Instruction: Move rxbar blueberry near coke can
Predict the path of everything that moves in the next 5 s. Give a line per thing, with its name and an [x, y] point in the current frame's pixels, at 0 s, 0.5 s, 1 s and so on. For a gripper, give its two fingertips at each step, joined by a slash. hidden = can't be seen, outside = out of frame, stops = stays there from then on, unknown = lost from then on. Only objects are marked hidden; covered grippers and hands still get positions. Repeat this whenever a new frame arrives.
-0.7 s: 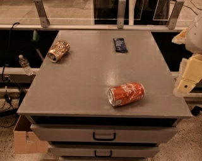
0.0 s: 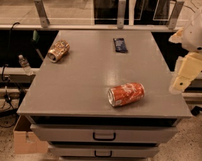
robot gripper: [173, 91]/[170, 40] [153, 77]/[154, 32] [134, 61]/[143, 20] [132, 59]/[143, 20] [126, 55]/[139, 24] [118, 51]/[132, 29] [110, 48]/[124, 31] [112, 48]/[121, 35] [114, 47]/[118, 39] [114, 47]/[116, 42] [116, 41]/[116, 38]

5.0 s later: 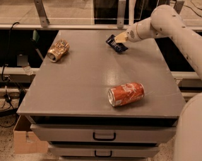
blue rxbar snack bar: [117, 44] [119, 36] [119, 34] [117, 38] [116, 47] [121, 56] [126, 64] [130, 71] [131, 76] [130, 78] [130, 80]
robot gripper: [116, 41]/[116, 38] [117, 31]/[118, 29] [117, 29]/[118, 26] [116, 33]/[116, 30] [113, 42]/[113, 38] [119, 50]/[118, 47] [124, 58]/[123, 55] [128, 65]/[127, 62] [130, 71]/[129, 68] [128, 75]/[129, 70] [122, 80]/[130, 69]

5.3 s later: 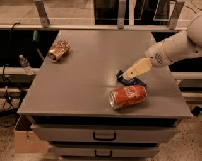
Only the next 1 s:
robot gripper: [124, 77]/[136, 63] [138, 57]/[152, 46] [160, 32]/[172, 25]

